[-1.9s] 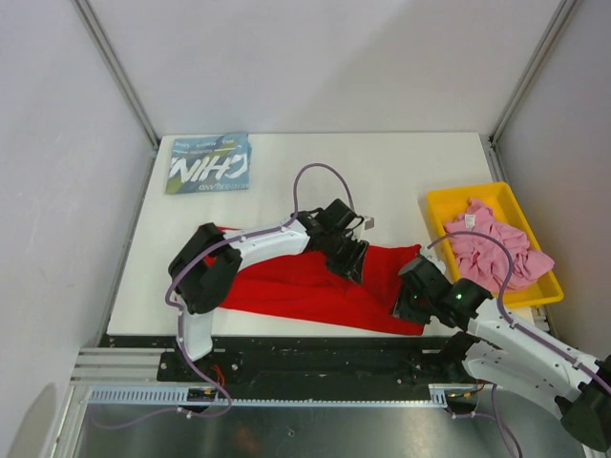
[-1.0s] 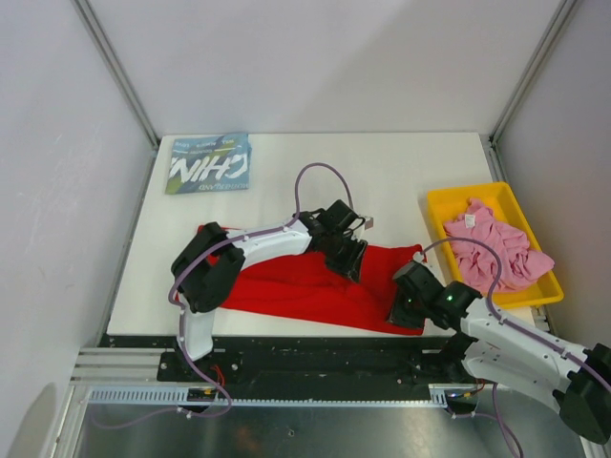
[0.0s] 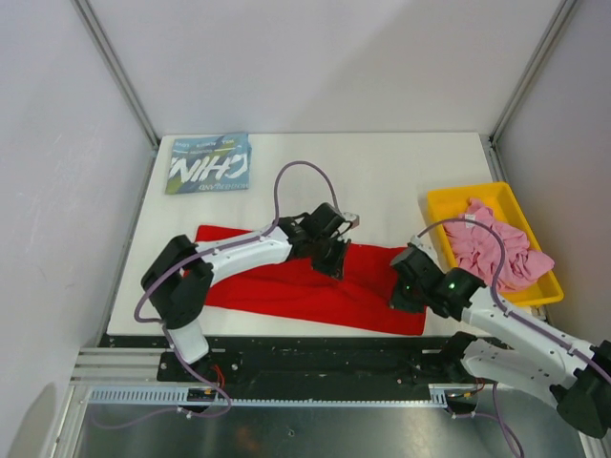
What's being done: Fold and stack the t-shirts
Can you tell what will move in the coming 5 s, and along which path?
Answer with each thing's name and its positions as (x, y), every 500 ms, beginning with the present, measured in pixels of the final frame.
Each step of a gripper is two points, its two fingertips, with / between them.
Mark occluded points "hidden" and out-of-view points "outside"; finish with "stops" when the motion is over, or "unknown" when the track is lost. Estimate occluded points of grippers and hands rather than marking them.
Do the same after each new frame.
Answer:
robot's left gripper: (342, 278)/(342, 278) (338, 274)/(338, 274) (335, 268)/(335, 268) (329, 260)/(337, 262) (349, 273)/(349, 273) (342, 279)/(342, 279) (343, 278)/(343, 278) (344, 278)/(344, 278) (351, 265)/(355, 265) (343, 251)/(347, 251) (330, 246)/(334, 246)
robot's right gripper: (390, 305)/(390, 305) (393, 281)/(393, 281) (388, 263)/(388, 263) (390, 248)/(398, 250) (382, 279)/(387, 280) (390, 296)/(393, 298) (408, 252)/(410, 254) (420, 262)/(421, 263) (409, 266)/(420, 274) (395, 300)/(407, 315) (396, 297)/(405, 314)

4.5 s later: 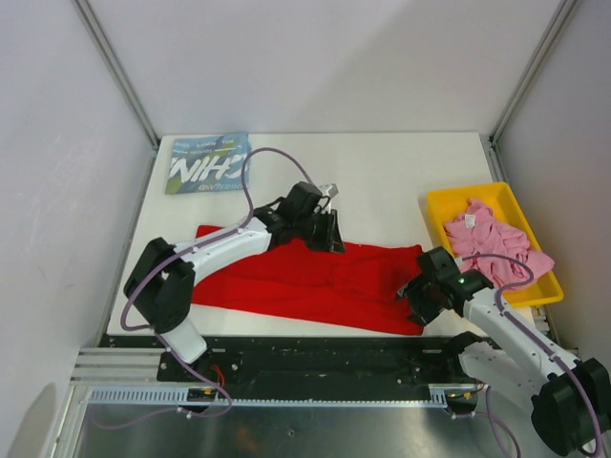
red t-shirt with teddy bear print: (309, 281) (306, 274) (303, 268) (298, 242) (309, 225) (309, 225) (310, 226) (316, 228) (324, 230) (332, 231) (335, 231)
robot's left gripper: (341, 250)/(345, 250) (329, 246)/(333, 246) (317, 243)/(321, 243) (300, 251)/(304, 251) (289, 265)/(293, 265) (275, 280)/(277, 279) (277, 280)/(279, 280) (290, 282)/(292, 283) (335, 289)/(337, 289) (326, 291)/(331, 291) (265, 290)/(269, 288)
robot's right gripper: (395, 301)/(407, 317) (397, 298)/(405, 314) (399, 277)/(405, 286) (381, 197)/(386, 201) (379, 169)/(388, 173) (388, 164)/(397, 169) (396, 188)/(401, 191) (402, 177)/(402, 177) (410, 164)/(412, 165) (388, 186)/(390, 188) (354, 299)/(358, 301)

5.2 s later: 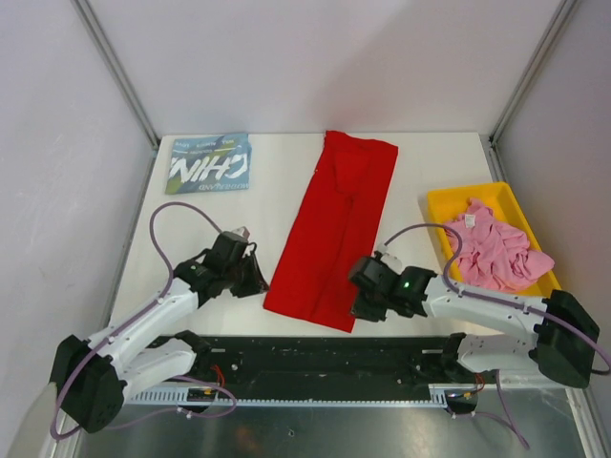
red t-shirt with teddy bear print: (335, 231) (335, 231) (336, 231) (336, 232) (342, 234) (347, 236) (347, 237) (350, 225) (350, 213) (350, 204) (350, 199)
robot's left gripper: (263, 289)/(268, 288) (261, 291)/(266, 290) (261, 291)/(266, 290) (261, 303)/(269, 302) (275, 313)/(283, 312) (287, 315)/(295, 315) (292, 320)/(293, 320) (311, 290)/(311, 290) (327, 237)/(327, 237) (326, 212)/(326, 212) (322, 200)/(322, 200)
robot's right gripper: (351, 312)/(356, 314) (350, 324)/(355, 326) (344, 323)/(348, 326) (356, 327)/(356, 327) (382, 330)/(382, 330) (382, 331)/(382, 331) (382, 332)/(382, 332) (380, 301)/(380, 301) (389, 248)/(389, 248) (384, 219)/(384, 219) (386, 205)/(386, 205)

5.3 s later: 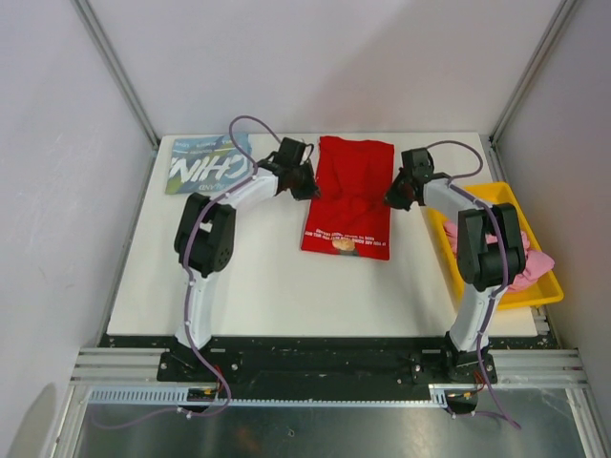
robot's left gripper: (320, 196)/(320, 196) (320, 194)/(320, 194) (301, 192)/(315, 188) (321, 199)/(321, 199) (322, 205)/(322, 205) (316, 197)/(316, 197) (314, 196)/(314, 196) (314, 195)/(314, 195) (311, 194)/(311, 194) (308, 193)/(309, 193) (296, 195)/(302, 192)
robot's right gripper: (386, 203)/(386, 203) (390, 200)/(390, 200) (388, 187)/(395, 191) (366, 203)/(366, 203) (360, 196)/(360, 196) (365, 200)/(366, 200) (381, 201)/(383, 201) (386, 186)/(389, 187) (383, 202)/(385, 203) (380, 207)/(385, 209) (378, 190)/(394, 197)

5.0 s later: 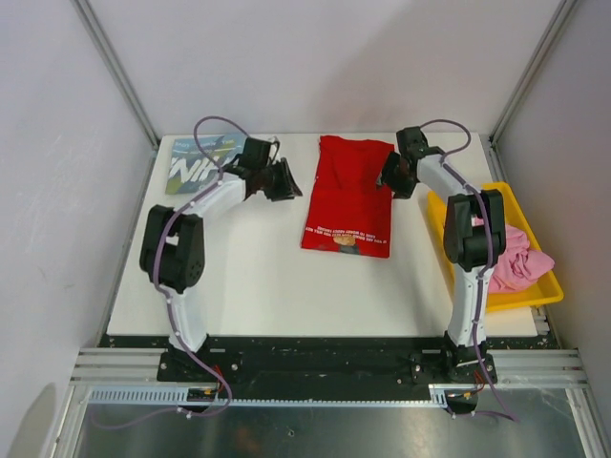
red t-shirt with teddy bear print: (351, 197) (351, 197) (351, 198) (351, 198) (351, 198) (351, 198) (351, 198) (351, 198) (350, 200) (349, 206) (342, 239)
robot's left gripper: (296, 196)/(302, 194) (309, 224)/(311, 224) (304, 243)/(306, 243) (300, 246)/(302, 245) (297, 249)/(300, 248) (296, 251)/(302, 248) (302, 246)/(306, 244) (304, 246)/(308, 245) (305, 247)/(307, 246) (305, 255)/(305, 255) (297, 295)/(297, 295)
robot's right gripper: (378, 190)/(394, 197) (380, 239)/(381, 240) (383, 255)/(386, 256) (387, 259)/(393, 262) (384, 254)/(390, 258) (388, 256)/(388, 256) (388, 256)/(388, 256) (388, 256)/(388, 256) (388, 256)/(388, 256) (389, 264)/(389, 264) (392, 292)/(392, 292)

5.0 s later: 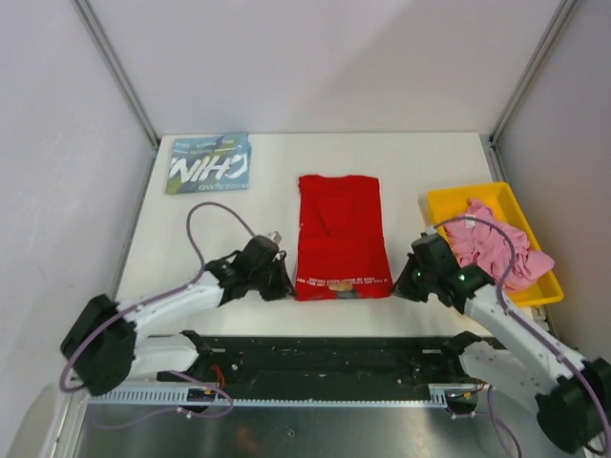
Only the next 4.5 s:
red t-shirt with teddy bear print: (342, 239) (345, 251) (345, 234) (344, 224) (344, 217) (344, 211) (345, 204) stops
robot's left gripper: (297, 294)/(297, 294) (295, 300)/(295, 300) (297, 239)/(297, 239) (300, 193)/(300, 193) (312, 176)/(312, 176) (305, 171)/(313, 167) (303, 166)/(303, 166) (319, 176)/(319, 176) (315, 176)/(315, 176) (304, 169)/(310, 165)
robot's right gripper: (391, 291)/(391, 291) (399, 303)/(399, 303) (404, 241)/(404, 241) (396, 199)/(396, 199) (392, 190)/(392, 190) (389, 177)/(396, 181) (386, 170)/(387, 170) (381, 180)/(381, 180) (384, 181)/(386, 182) (379, 178)/(383, 180)

